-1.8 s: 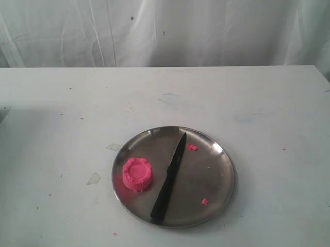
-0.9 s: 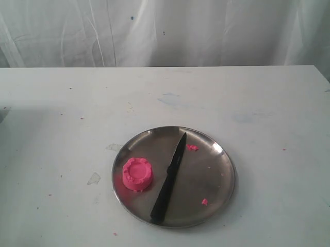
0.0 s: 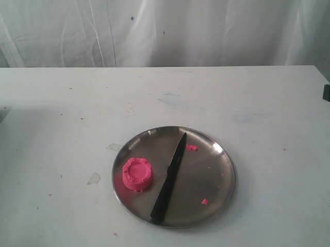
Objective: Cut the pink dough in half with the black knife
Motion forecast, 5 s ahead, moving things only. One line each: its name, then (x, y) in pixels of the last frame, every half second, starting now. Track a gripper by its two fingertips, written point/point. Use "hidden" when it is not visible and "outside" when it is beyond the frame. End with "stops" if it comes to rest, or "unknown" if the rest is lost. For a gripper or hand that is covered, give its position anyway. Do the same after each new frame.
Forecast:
black knife: (169, 180) (169, 180) (169, 180) (169, 180) (169, 180) (173, 179) (192, 154) (215, 177) (219, 185) stops
robot's right gripper: outside (221, 138)/(221, 138) (186, 171)/(190, 169) (157, 181)/(181, 174) (158, 186)/(184, 179) (161, 184)/(176, 181) (180, 162)/(189, 159) (217, 184)/(225, 176) (216, 198)/(226, 187) (227, 159)/(239, 146) (242, 169)/(256, 169)

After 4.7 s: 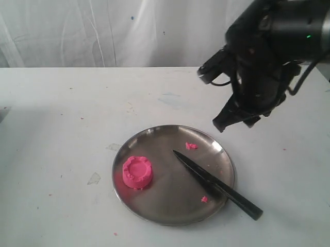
black knife: (219, 185) (219, 185) (218, 185) (218, 185) (213, 166) (209, 146) (204, 131) (200, 122) (195, 113) (195, 111) (198, 113)
robot's left gripper: outside outside outside outside outside outside outside outside outside outside (70, 154)/(72, 154)
robot's right gripper: (246, 126)/(261, 115) (233, 191)/(251, 192) (219, 198)/(237, 200) (216, 208)/(233, 211) (222, 212)/(227, 213) (216, 195)/(222, 197) (201, 157)/(206, 156) (200, 152)/(206, 150) (200, 148)/(206, 146) (201, 148)/(207, 146) (204, 149)/(210, 147)

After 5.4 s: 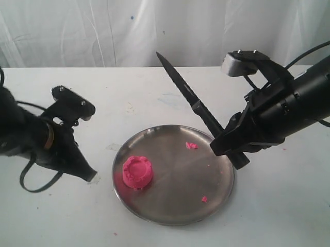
black knife: (204, 113) (217, 122) (243, 122) (243, 122) (245, 118) (252, 140) (255, 151) (254, 155) (252, 155) (251, 154) (230, 157)
pink dough: (137, 172) (137, 172) (137, 172) (139, 171) (146, 168) (152, 168) (153, 168) (152, 168) (151, 168) (154, 167) (156, 166)
round metal plate: (173, 175) (173, 175) (173, 175) (174, 175) (180, 178) stops
robot's left gripper: (73, 153)/(75, 154) (112, 156)/(113, 158) (113, 170)/(114, 171) (122, 174)/(123, 175) (132, 168)/(133, 169) (135, 170)/(137, 171) (152, 184)/(154, 186) (128, 166)/(129, 168) (129, 172)/(130, 173) (140, 176)/(141, 177) (147, 130)/(149, 132)
robot's right gripper: (213, 149)/(219, 145) (221, 153)/(228, 150) (245, 152)/(253, 150) (244, 152)/(252, 150) (243, 150)/(251, 148) (257, 170)/(266, 168) (260, 172)/(269, 169) (260, 183)/(268, 181) (255, 181)/(263, 179) (253, 181)/(261, 179) (225, 165)/(232, 163)

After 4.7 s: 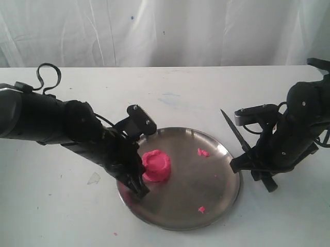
black knife: (251, 153) (216, 159) (181, 164) (183, 166) (184, 168) (185, 171) (184, 174) stops
robot's left gripper: (142, 172)/(143, 173) (133, 138)/(134, 139) (132, 131)/(133, 132) (135, 140)/(136, 141) (135, 147)/(137, 148) (138, 136)/(139, 137) (141, 130)/(142, 131) (140, 137)/(142, 138) (140, 141)/(142, 142) stops
robot's right gripper: (253, 180)/(261, 178) (204, 187)/(210, 182) (196, 190)/(201, 184) (194, 198)/(199, 192) (203, 196)/(208, 190) (202, 199)/(207, 193) (202, 201)/(207, 195) (202, 201)/(207, 195) (202, 202)/(207, 196) stops

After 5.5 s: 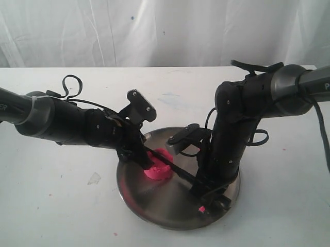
black knife: (185, 176) (185, 176) (188, 176) (190, 175) (193, 173) stops
pink dough: (158, 164) (158, 164) (159, 163) (162, 161) (164, 159) stops
robot's left gripper: (141, 145)/(142, 146) (141, 145)/(142, 147) (142, 146)/(143, 147) (142, 146)/(143, 147) (142, 146)/(143, 147) (141, 146)/(142, 147) (142, 136)/(143, 137) (142, 138)/(143, 139) (143, 137)/(144, 138) (145, 139)/(146, 140) (139, 109)/(141, 110)
robot's right gripper: (203, 204)/(207, 198) (203, 204)/(208, 198) (199, 201)/(206, 194) (194, 198)/(203, 189) (202, 191)/(206, 186) (202, 193)/(207, 188) stops

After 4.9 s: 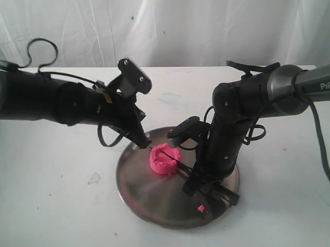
black knife: (194, 173) (195, 174) (196, 177) (197, 178) (194, 180) (191, 182) (192, 174) (191, 147) (197, 135) (209, 137) (216, 139)
robot's left gripper: (142, 115)/(144, 116) (57, 170)/(58, 172) (41, 196)/(42, 198) (55, 190)/(56, 192) (60, 186)/(62, 188) (61, 186)/(62, 188) (62, 185)/(64, 187) (68, 179)/(69, 181) stops
robot's right gripper: (202, 194)/(206, 189) (202, 195)/(207, 190) (205, 200)/(210, 195) (205, 200)/(210, 195) (201, 202)/(206, 197) (196, 206)/(201, 201) (195, 191)/(201, 188) (189, 177)/(196, 175) (222, 110)/(229, 105) (214, 140)/(221, 136) (216, 157)/(223, 154)

